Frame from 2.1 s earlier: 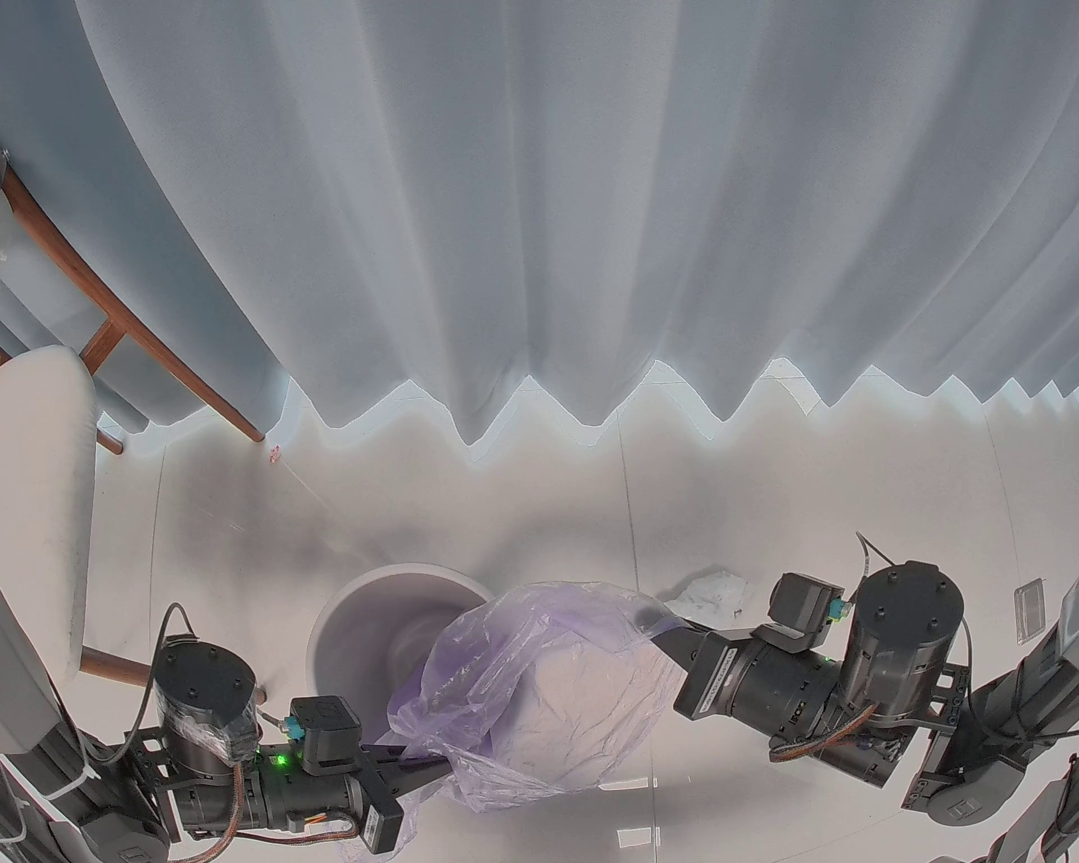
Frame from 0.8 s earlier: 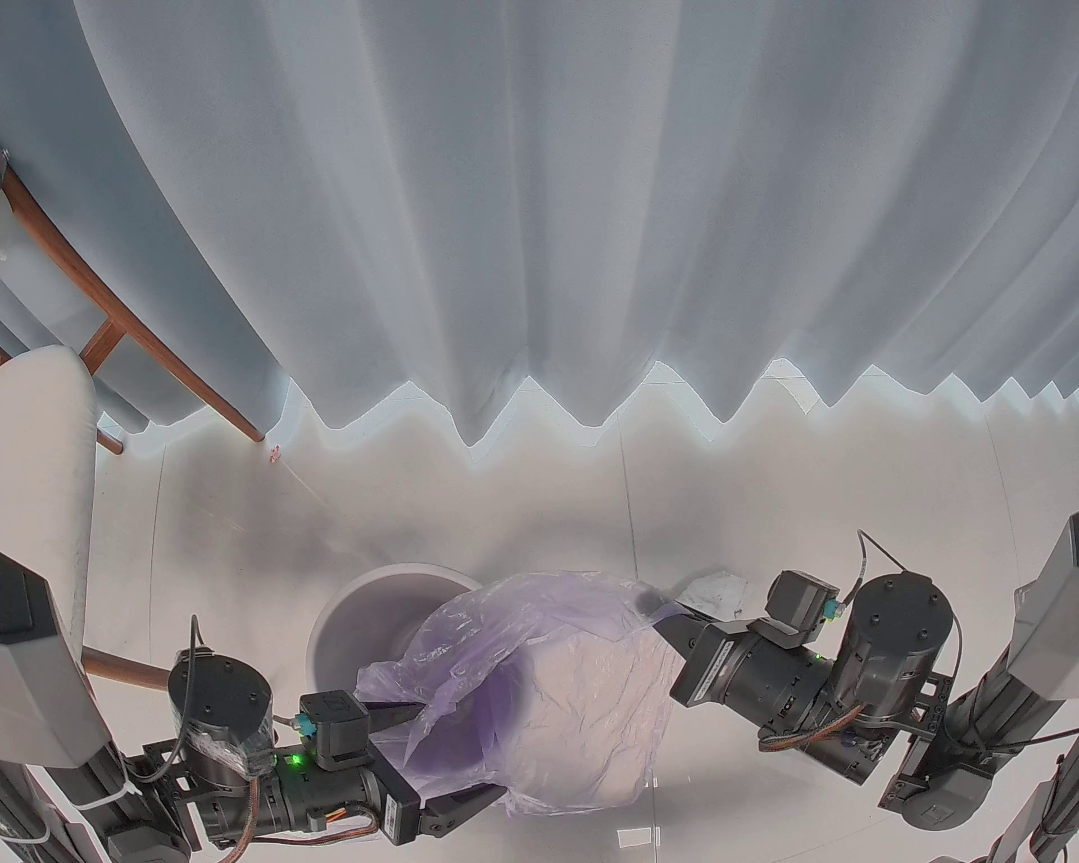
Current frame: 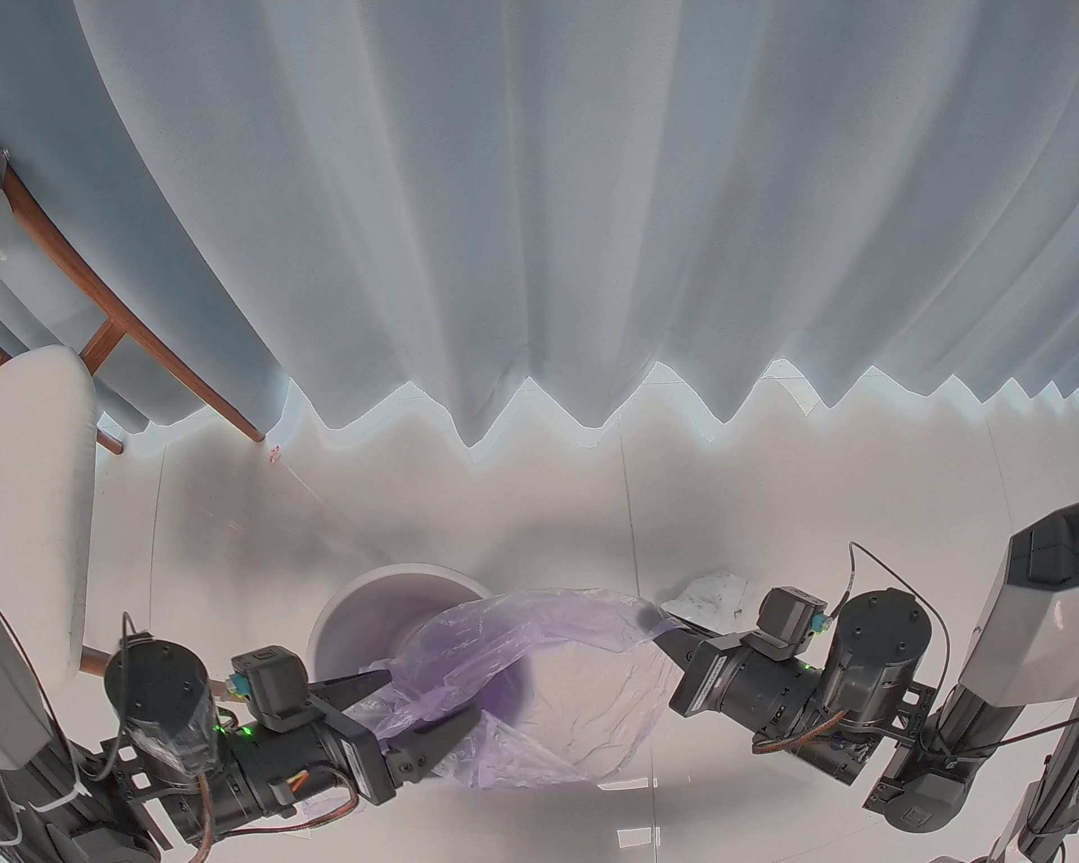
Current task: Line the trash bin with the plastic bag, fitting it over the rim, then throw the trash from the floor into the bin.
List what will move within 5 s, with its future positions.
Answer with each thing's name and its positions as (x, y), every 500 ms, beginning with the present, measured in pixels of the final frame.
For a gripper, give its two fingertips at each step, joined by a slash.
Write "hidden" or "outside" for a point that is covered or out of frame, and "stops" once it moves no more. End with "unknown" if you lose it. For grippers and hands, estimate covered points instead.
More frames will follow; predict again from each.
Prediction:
purple plastic bag: (514, 691) (509, 719) (506, 734) (506, 736) (507, 736) (509, 735) (508, 736) (513, 728) (525, 722) (537, 718) (539, 717)
robot's left gripper: (388, 675)/(473, 709) (370, 660)/(444, 669) (397, 656)/(480, 672) (399, 647)/(487, 664) (389, 663)/(472, 698) (396, 691)/(475, 710) (392, 701)/(470, 710) (367, 718)/(448, 748) (351, 747)/(430, 794) (358, 789)/(438, 838) (368, 805)/(447, 855)
robot's right gripper: (646, 621)/(650, 620) (654, 602)/(658, 601) (653, 602)/(657, 601) (651, 607)/(655, 606) (652, 605)/(656, 604) (654, 602)/(658, 601) (652, 609)/(656, 608) (662, 590)/(667, 589) (670, 569)/(674, 568) (673, 562)/(677, 562) (674, 561)/(679, 560)

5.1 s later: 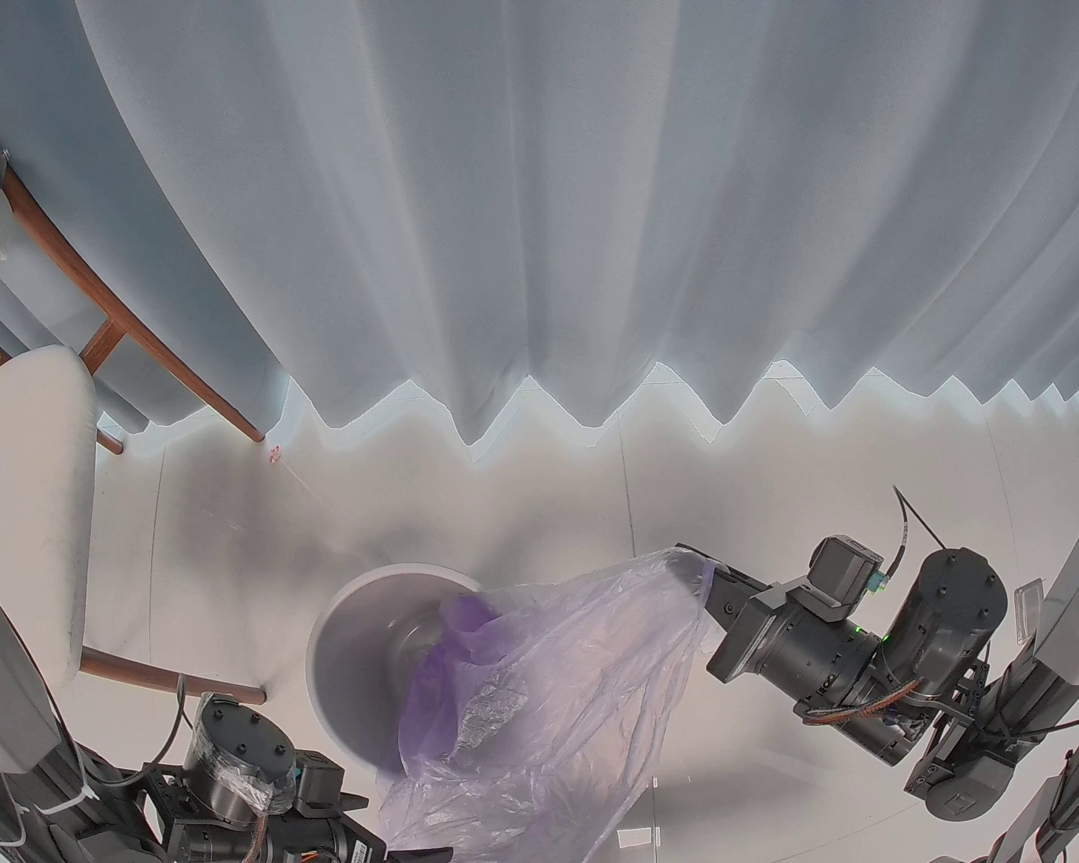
purple plastic bag: (539, 716) (542, 716) (543, 716) (543, 716) (543, 716) (543, 716) (543, 716) (544, 713) (539, 699) (535, 684) (535, 663)
robot's left gripper: (369, 804)/(448, 853) (378, 791)/(457, 837) (377, 756)/(459, 788) (366, 747)/(449, 776) (376, 755)/(460, 787) (392, 770)/(476, 806) (394, 762)/(480, 794) (416, 763)/(436, 770) (413, 712)/(418, 713) (396, 649)/(401, 650) (401, 592)/(405, 592)
robot's right gripper: (675, 560)/(679, 560) (677, 556)/(681, 556) (674, 562)/(678, 561) (674, 561)/(678, 561) (674, 562)/(678, 561) (672, 564)/(677, 563) (672, 565)/(676, 564) (672, 565)/(676, 564) (670, 562)/(675, 561) (657, 585)/(661, 585) (644, 569)/(648, 568)

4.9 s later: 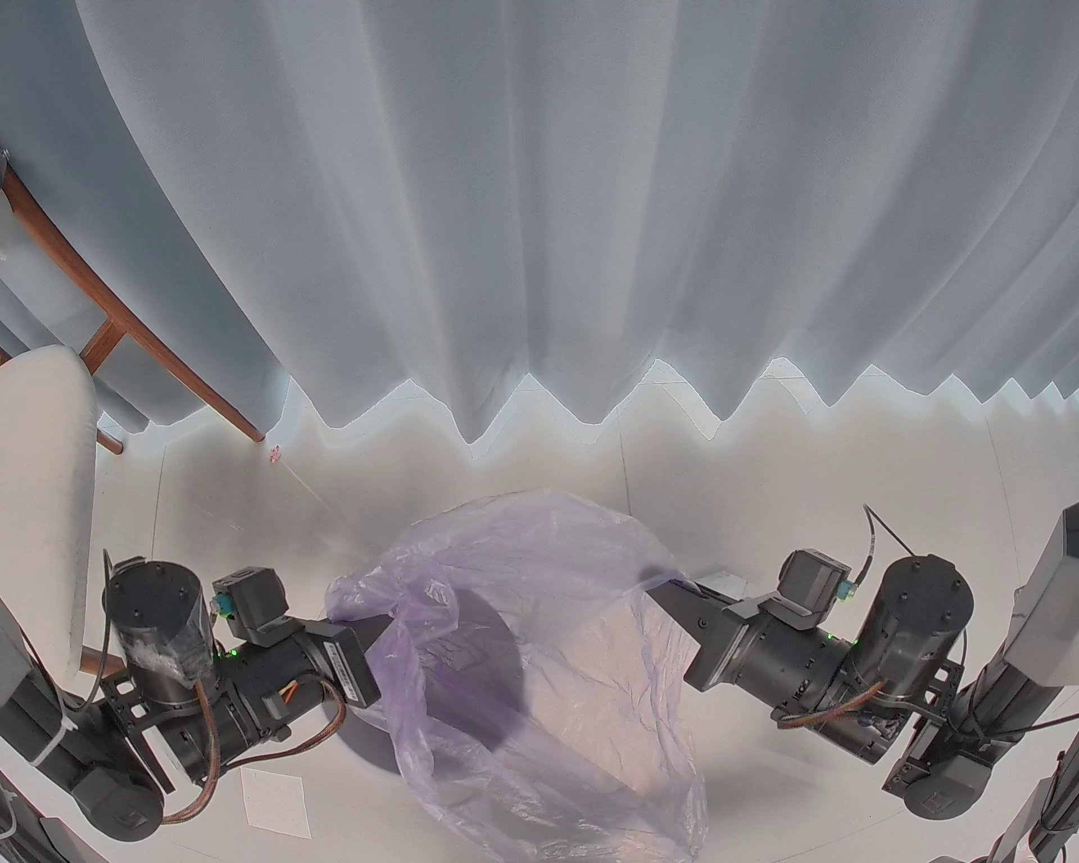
purple plastic bag: (531, 673) (514, 628) (496, 621) (497, 648) (484, 652) (474, 640) (475, 635) stops
robot's left gripper: (391, 603)/(396, 603) (360, 572)/(364, 572) (341, 573)/(345, 573) (343, 606)/(347, 606) (324, 585)/(327, 584) (320, 604)/(323, 603) (318, 614)/(321, 613) (318, 622)/(321, 621) stops
robot's right gripper: (648, 580)/(652, 579) (613, 529)/(617, 529) (569, 570)/(574, 570) (570, 581)/(574, 581) (573, 574)/(577, 575) (566, 552)/(570, 553) (592, 523)/(618, 533) (623, 501)/(677, 525) (654, 566)/(717, 605) (574, 528)/(630, 610) (604, 562)/(675, 611)

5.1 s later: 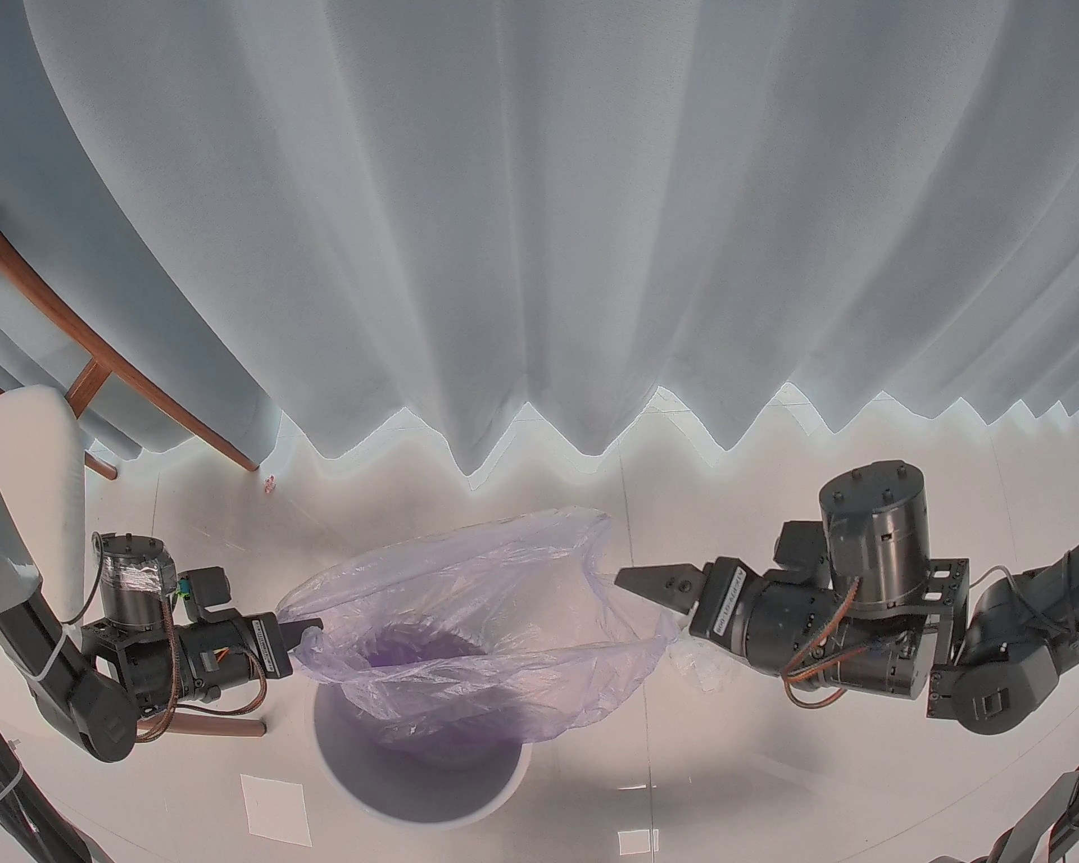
purple plastic bag: (477, 632) (475, 632) (472, 633) (469, 634) (467, 629) (472, 589) (472, 543) (475, 534) (472, 529) (443, 567) (410, 597)
robot's left gripper: (317, 625)/(320, 625) (319, 626)/(322, 626) (319, 632)/(322, 632) (318, 633)/(322, 633) (312, 592)/(314, 592) (303, 589)/(306, 589) (299, 570)/(302, 570) (304, 561)/(306, 560) (306, 574)/(309, 572) (294, 593)/(297, 592) (280, 628)/(283, 628)
robot's right gripper: (627, 587)/(700, 628) (638, 628)/(706, 688) (567, 610)/(630, 696) (491, 599)/(556, 688) (519, 695)/(524, 699) (518, 672)/(522, 676) (550, 659)/(555, 663) (580, 660)/(584, 663) (580, 600)/(583, 603) (532, 698)/(536, 700) (494, 755)/(498, 755)

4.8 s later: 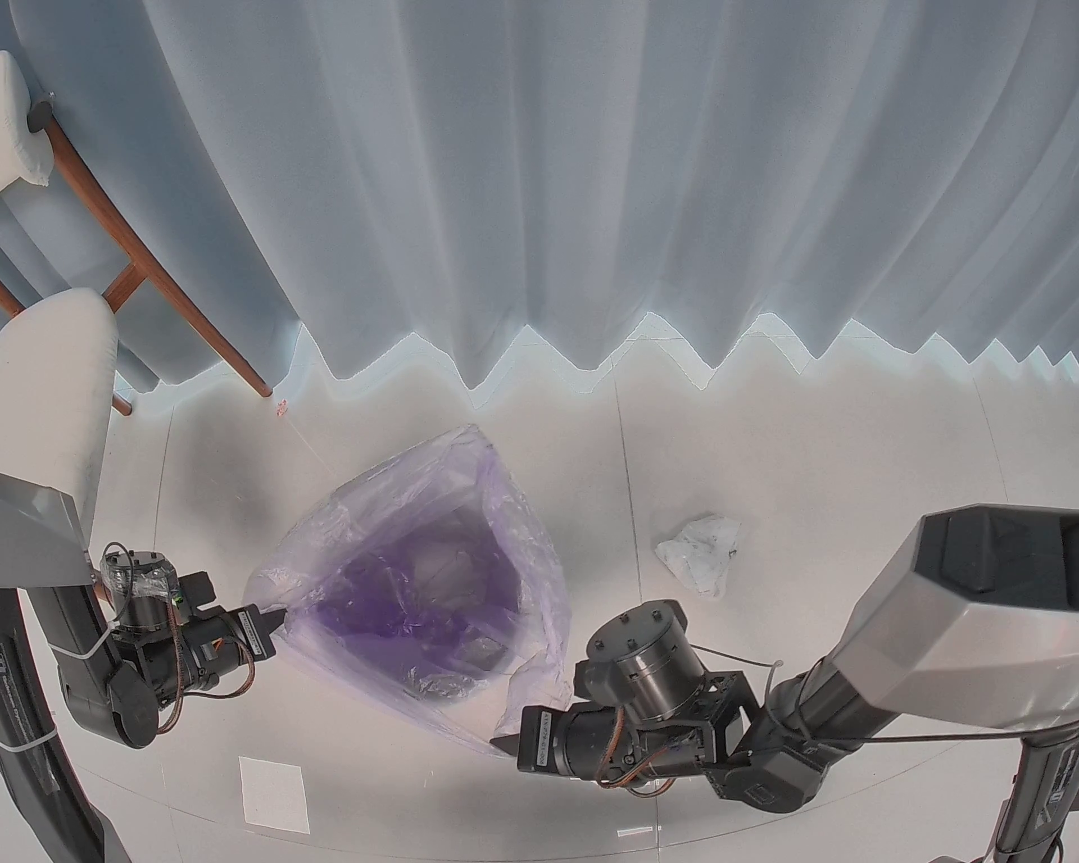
purple plastic bag: (425, 590) (405, 609) (410, 630) (416, 629) (425, 635) (428, 637) (425, 636) (424, 634) (433, 634) (423, 661) (418, 678)
robot's left gripper: (282, 616)/(284, 616) (272, 647)/(275, 647) (284, 645)/(287, 644) (273, 646)/(296, 644) (233, 629)/(296, 625) (221, 586)/(292, 601) (248, 656)/(318, 702) (256, 635)/(321, 715) (292, 566)/(362, 633) (295, 526)/(366, 590) (283, 527)/(359, 566)
robot's right gripper: (496, 749)/(500, 750) (516, 770)/(520, 769) (557, 749)/(561, 748) (559, 730)/(570, 729) (527, 766)/(611, 751) (552, 767)/(640, 735) (534, 759)/(621, 716) (510, 696)/(600, 655) (511, 665)/(603, 629) (528, 639)/(619, 608) (546, 609)/(632, 586)

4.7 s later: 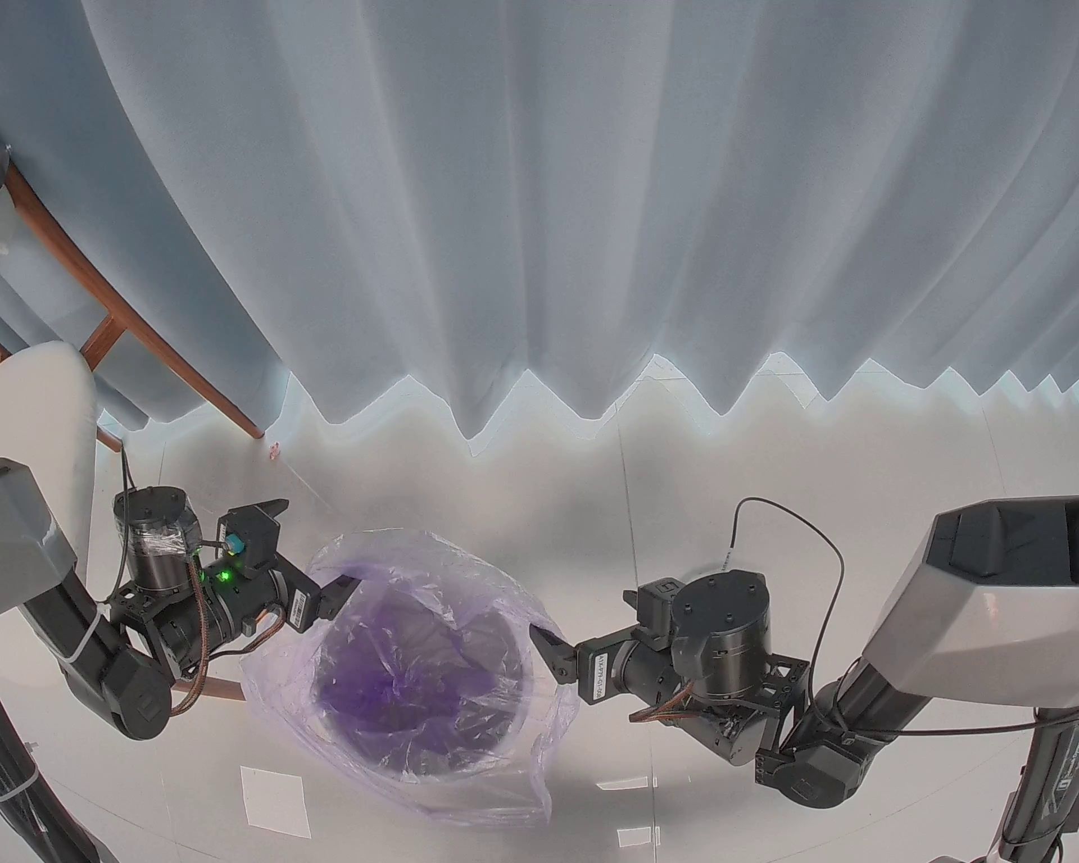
purple plastic bag: (416, 678) (418, 679) (420, 681) (420, 687) (421, 693) (422, 696) (423, 684) (423, 616) (422, 573) stops
robot's left gripper: (285, 505)/(361, 561) (272, 542)/(344, 575) (253, 568)/(314, 584) (266, 616)/(325, 628) (257, 613)/(317, 624) (228, 540)/(291, 545) (245, 575)/(298, 574) (256, 593)/(306, 585) (298, 623)/(348, 611) (350, 609)/(404, 594) (323, 617)/(378, 599)
robot's right gripper: (539, 629)/(629, 601) (543, 586)/(626, 569) (536, 600)/(613, 584) (540, 634)/(613, 620) (537, 601)/(611, 593) (559, 559)/(632, 559) (579, 619)/(651, 607) (569, 629)/(643, 619) (514, 601)/(580, 597) (538, 598)/(542, 598) (538, 598)/(542, 598)

